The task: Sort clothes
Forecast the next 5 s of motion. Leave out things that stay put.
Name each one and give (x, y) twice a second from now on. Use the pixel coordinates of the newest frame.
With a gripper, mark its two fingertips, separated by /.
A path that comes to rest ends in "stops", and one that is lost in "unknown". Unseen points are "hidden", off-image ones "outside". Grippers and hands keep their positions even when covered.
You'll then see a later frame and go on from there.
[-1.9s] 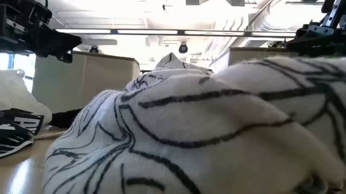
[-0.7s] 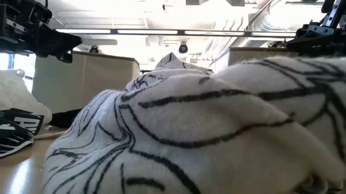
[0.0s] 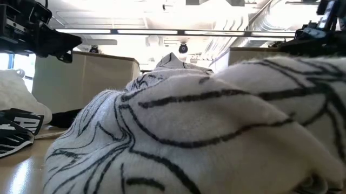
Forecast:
neon yellow garment: hidden hidden hidden hidden hidden hidden hidden (293, 29) (286, 25) (279, 21) hidden
robot's left gripper: (82, 41)/(82, 41) (82, 41)/(82, 41) (83, 33)/(83, 33) (88, 29)/(88, 29) (88, 29)/(88, 29) stops
robot's right gripper: (275, 50)/(275, 50) (281, 12)/(281, 12) (289, 3)/(289, 3) outside outside outside outside outside outside outside (244, 46)/(245, 45)

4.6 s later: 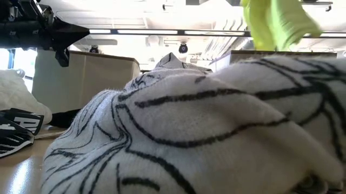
white leaf-print garment: (201, 129) (201, 129) (201, 129) (201, 129) (201, 129) (201, 129) (201, 129) (201, 128) (188, 125) (181, 124) (159, 107)
robot's left gripper: (90, 32)/(90, 32) (90, 31)/(90, 31) (90, 32)/(90, 32) (90, 32)/(90, 32) (90, 32)/(90, 32) (89, 27)/(89, 27) (82, 5)/(82, 5) (82, 5)/(82, 5) (84, 10)/(84, 10) stops
robot's right gripper: outside (245, 62)/(245, 61) (256, 83)/(259, 82) (256, 31)/(259, 35) outside/(274, 19) outside/(292, 18) (225, 13)/(192, 32) (218, 110)/(191, 114) (190, 58)/(169, 75) (216, 102)/(185, 103) (181, 114)/(179, 114)

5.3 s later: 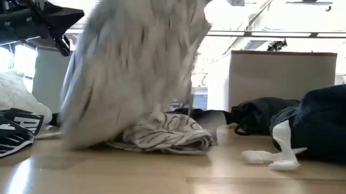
white leaf-print garment: (135, 81) (243, 89) (242, 73) (240, 54) (222, 61) (210, 67) (185, 91) (156, 73) (130, 68) (106, 69) (120, 59)
robot's left gripper: (84, 13)/(84, 13) (84, 13)/(84, 13) (84, 12)/(84, 12) outside outside outside outside outside outside outside outside
robot's right gripper: outside outside outside outside outside outside (220, 12)/(220, 12) (229, 11)/(225, 21) outside/(178, 10) outside/(124, 3) (133, 27)/(133, 27)

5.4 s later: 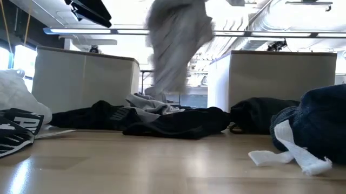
white leaf-print garment: (177, 37) (242, 20) hidden hidden hidden hidden hidden hidden hidden hidden hidden
navy garment with white drawstring: (315, 127) (315, 127) (315, 127) (315, 127) (315, 127) (315, 127) (315, 127) (314, 128) (310, 128) (304, 124) (291, 108)
robot's left gripper: (111, 26)/(111, 20) (116, 34)/(116, 31) (118, 37)/(118, 33) (119, 35)/(119, 31) (119, 35)/(119, 31) (118, 32)/(117, 27) (123, 22)/(123, 17) (129, 13)/(129, 7) (132, 9)/(132, 2) (139, 1)/outside outside
robot's right gripper: outside (249, 10)/(249, 9) (256, 73)/(261, 72) (249, 55)/(258, 55) (245, 99)/(252, 98) (245, 44)/(252, 45) outside outside outside outside/(343, 148) (314, 106)/(313, 106)

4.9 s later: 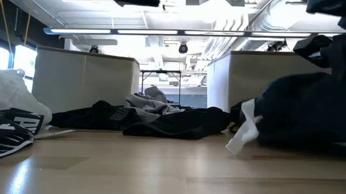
navy garment with white drawstring: (301, 113) (252, 90) (222, 69) (202, 46) (152, 14) (113, 38) hidden hidden (97, 50) (100, 58) hidden
robot's left gripper: (160, 3)/outside outside (205, 39)/(209, 44) (207, 34)/(207, 34) outside (109, 21)/(110, 21) (96, 85)/(98, 86) (89, 77)/(97, 78) (97, 45)/(103, 44) (101, 64)/(106, 66) (134, 34)/(136, 31)
robot's right gripper: (329, 120)/(327, 119) (225, 50)/(225, 50) (206, 27)/(205, 27) (211, 11)/(210, 16) outside/(250, 4) (248, 18)/(248, 24) (248, 20)/(249, 26) (251, 21)/(250, 28) stops

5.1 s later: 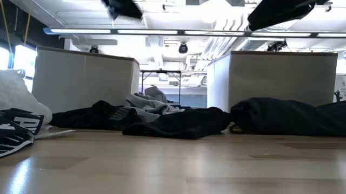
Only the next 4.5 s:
small black garment: (181, 124) (181, 124) (178, 126) (176, 125) (183, 59) (136, 26) hidden hidden hidden hidden
robot's left gripper: (143, 19)/(143, 14) (197, 38)/(198, 34) (202, 113)/(208, 114) (194, 136)/(196, 138) (198, 52)/(198, 52) outside (106, 67)/(106, 67) (94, 103)/(95, 103) (95, 83)/(101, 86) (104, 35)/(110, 31)
robot's right gripper: (248, 22)/(249, 28) (251, 21)/(250, 28) (250, 21)/(250, 27) (250, 20)/(250, 27) (248, 24)/(249, 30) (246, 38)/(247, 40) (246, 38)/(247, 41) (247, 38)/(248, 41) stops

